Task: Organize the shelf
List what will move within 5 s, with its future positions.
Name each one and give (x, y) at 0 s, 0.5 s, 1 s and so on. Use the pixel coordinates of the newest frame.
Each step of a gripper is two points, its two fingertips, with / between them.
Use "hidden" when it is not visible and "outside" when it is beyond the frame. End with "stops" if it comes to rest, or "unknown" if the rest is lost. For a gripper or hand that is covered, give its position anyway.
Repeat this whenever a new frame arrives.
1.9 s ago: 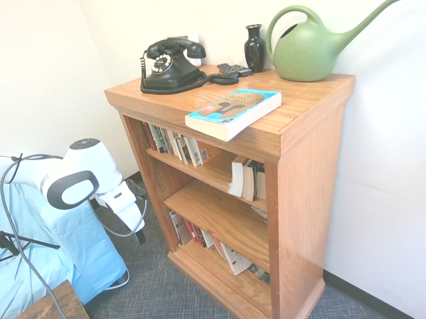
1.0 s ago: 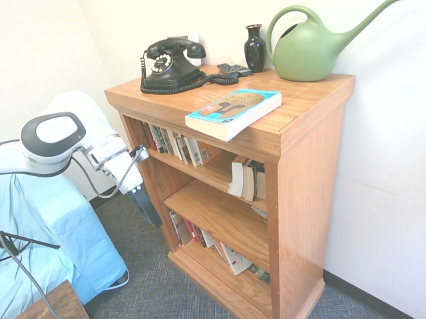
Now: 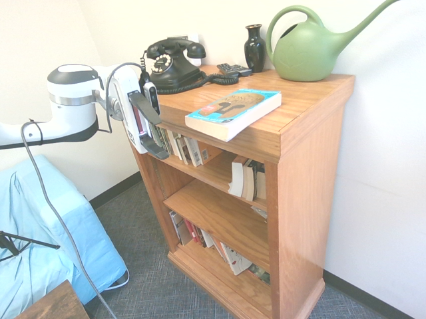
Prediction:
blue paperback book: (234, 112) (234, 112) (234, 112) (234, 112) (234, 112) (234, 111) (235, 109) (226, 105) (190, 102) (146, 138) (139, 160)
gripper: (157, 123)/(165, 155) (180, 114)/(186, 146) (198, 113)/(202, 145) (205, 112)/(208, 144) (210, 108)/(212, 140) (213, 111)/(213, 138) (213, 118)/(213, 131) (207, 121)/(207, 126) (169, 125)/(170, 129) (123, 169)/(124, 169) (124, 196)/(124, 195)

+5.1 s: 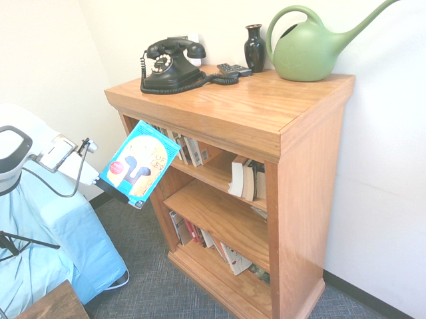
blue paperback book: (140, 164) (149, 180) (162, 183) (172, 179) (176, 174) (180, 166) (185, 161) (189, 158) (192, 156) (194, 155) (200, 156)
gripper: (125, 198)/(125, 197) (137, 213)/(135, 211) (152, 217)/(150, 215) (165, 211)/(162, 209) (164, 205)/(161, 203) (167, 193)/(164, 192) (177, 187)/(174, 186) (182, 180)/(179, 179) (187, 174)/(184, 174) (188, 175)/(185, 174) (188, 173)/(182, 171)

